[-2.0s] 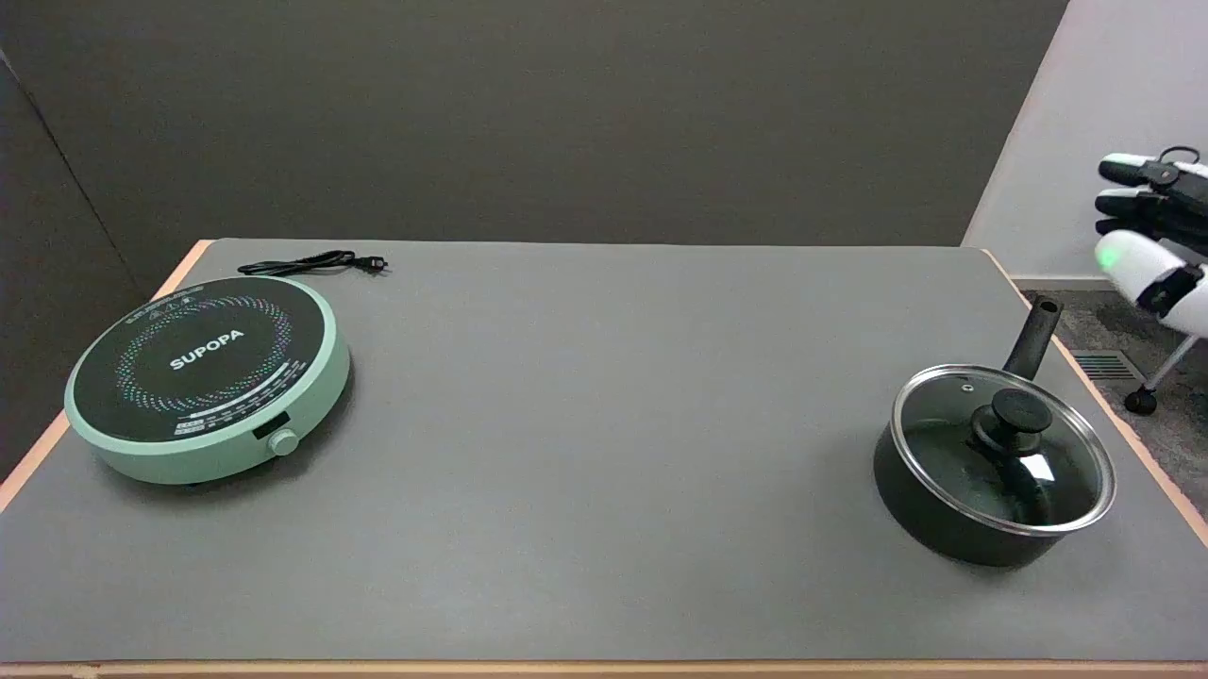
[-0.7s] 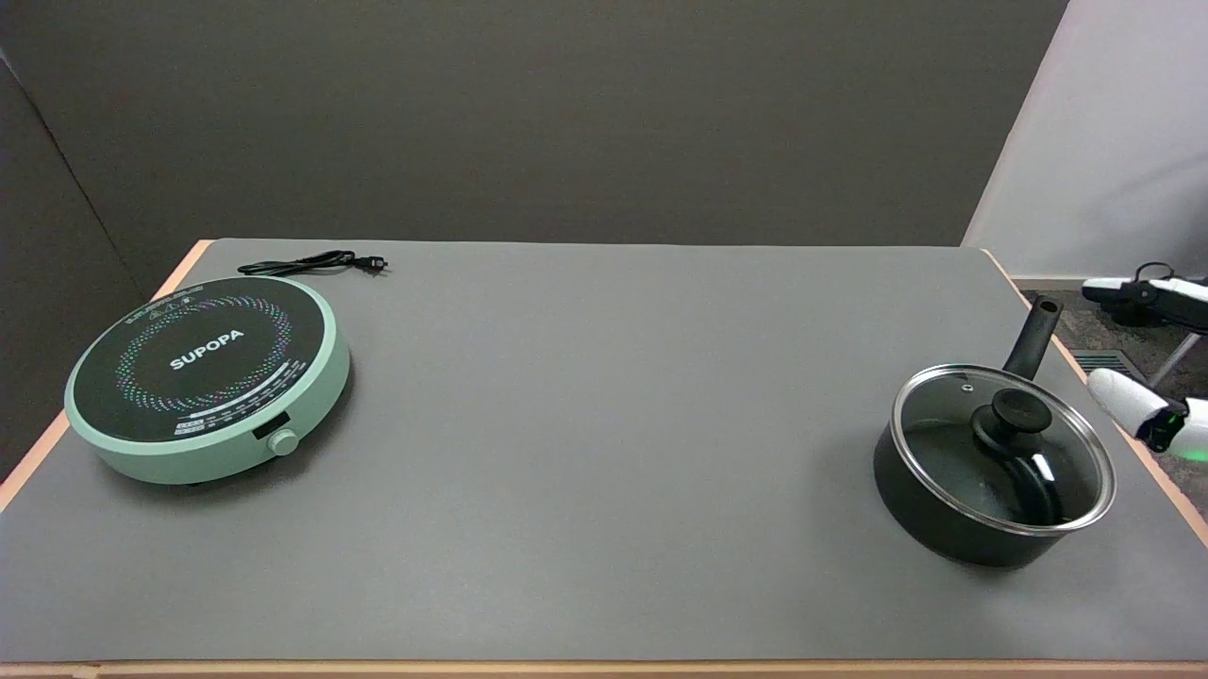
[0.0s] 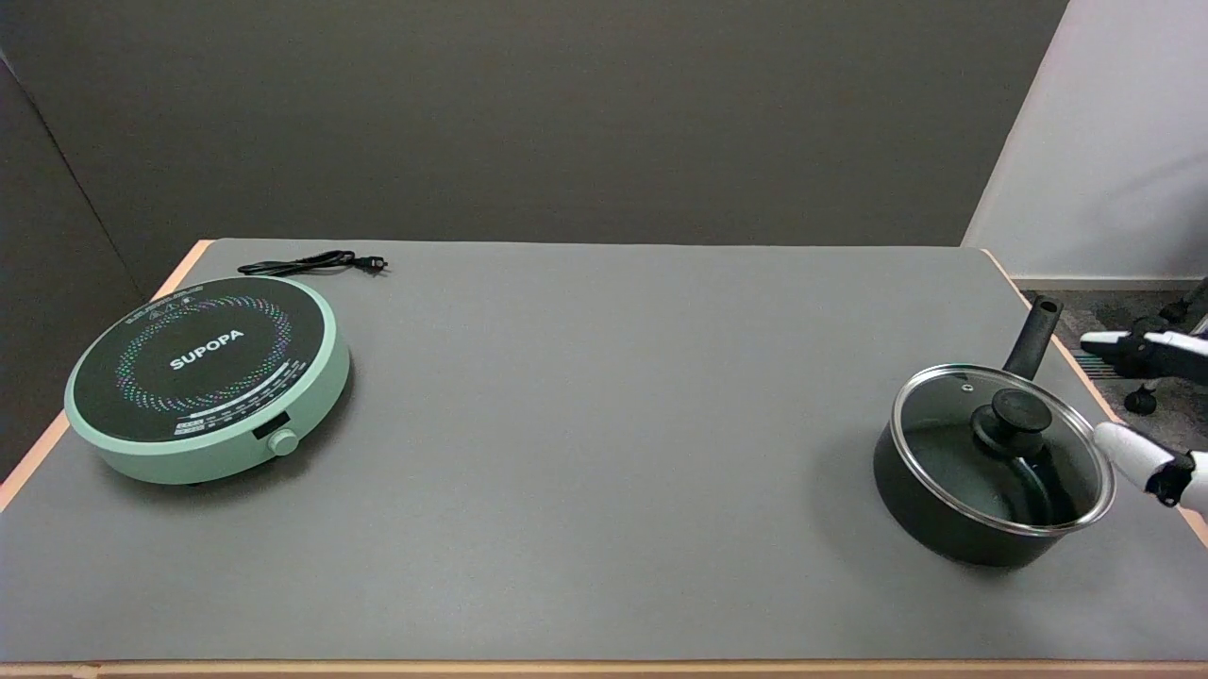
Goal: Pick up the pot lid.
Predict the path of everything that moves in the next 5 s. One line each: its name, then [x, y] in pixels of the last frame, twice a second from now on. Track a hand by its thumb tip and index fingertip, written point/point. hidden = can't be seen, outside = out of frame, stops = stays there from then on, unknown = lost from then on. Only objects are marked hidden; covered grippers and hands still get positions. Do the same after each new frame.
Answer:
white robot hand: [1097, 430]/[1082, 341] [1066, 448]/[1045, 352] [1035, 466]/[1008, 362] [1038, 451]/[1002, 354] [1050, 428]/[1005, 342] [1052, 419]/[1000, 342] [1046, 422]/[989, 350] [1039, 438]/[977, 362] [1031, 447]/[968, 372] [1027, 449]/[964, 381] [1027, 451]/[964, 387]

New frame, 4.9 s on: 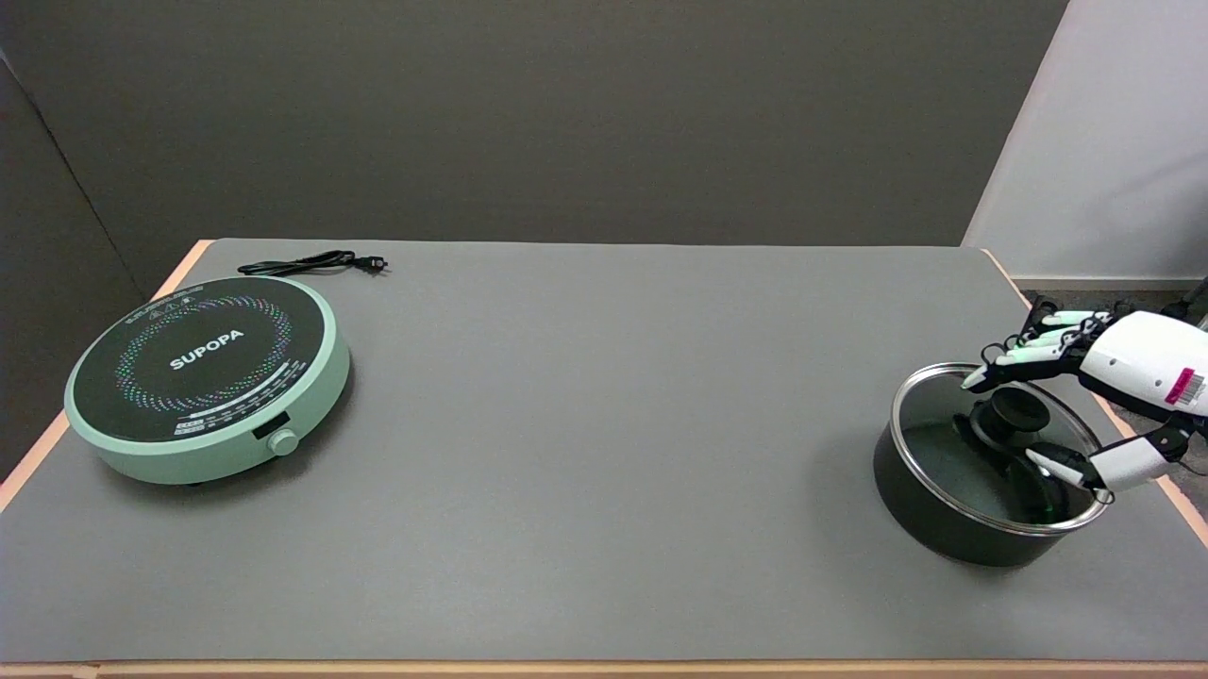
white robot hand: [1027, 451]/[964, 387] [1026, 453]/[964, 389] [1022, 452]/[964, 391] [1017, 451]/[961, 392] [1017, 453]/[964, 398] [1012, 453]/[974, 402] [1002, 447]/[980, 402] [1000, 447]/[978, 402] [1010, 436]/[974, 405] stops

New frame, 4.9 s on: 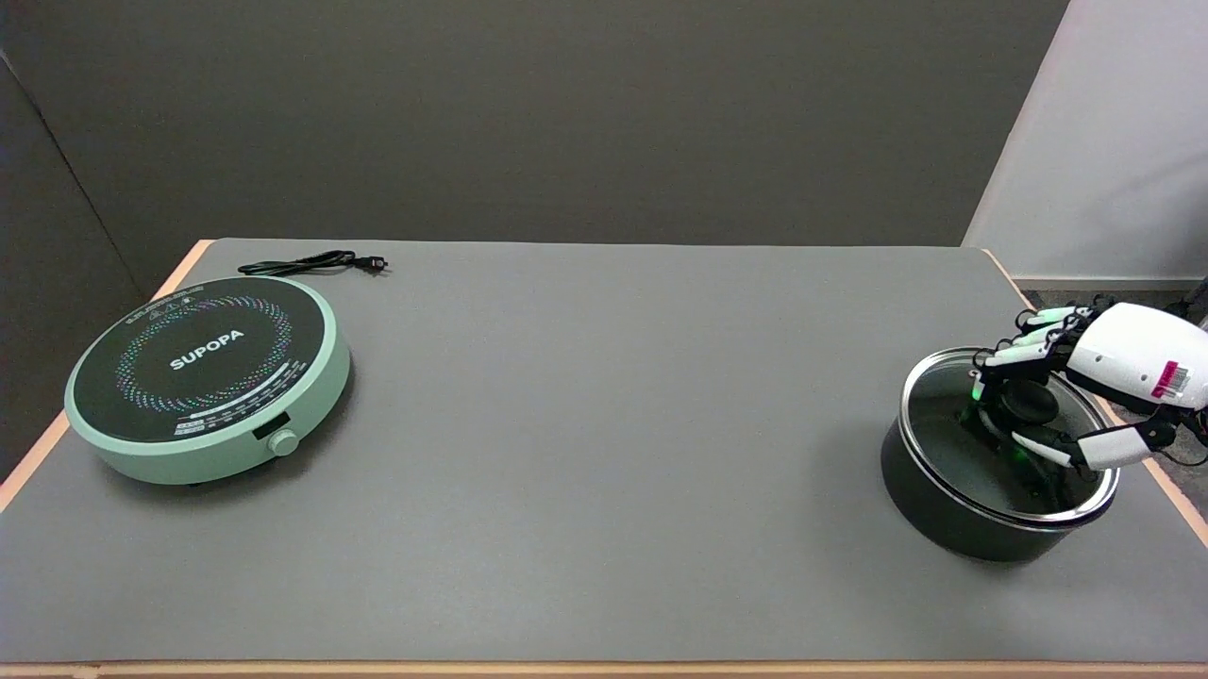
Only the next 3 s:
glass pot lid: [1012, 432] [1008, 430] [999, 419] [991, 407] [990, 364] [988, 321] [987, 277]
white robot hand: [1014, 434]/[978, 398] [1012, 434]/[978, 398] [1016, 433]/[986, 399] [1021, 432]/[995, 400] [1021, 390]/[996, 359] [1021, 349]/[997, 318] [1021, 307]/[999, 277]

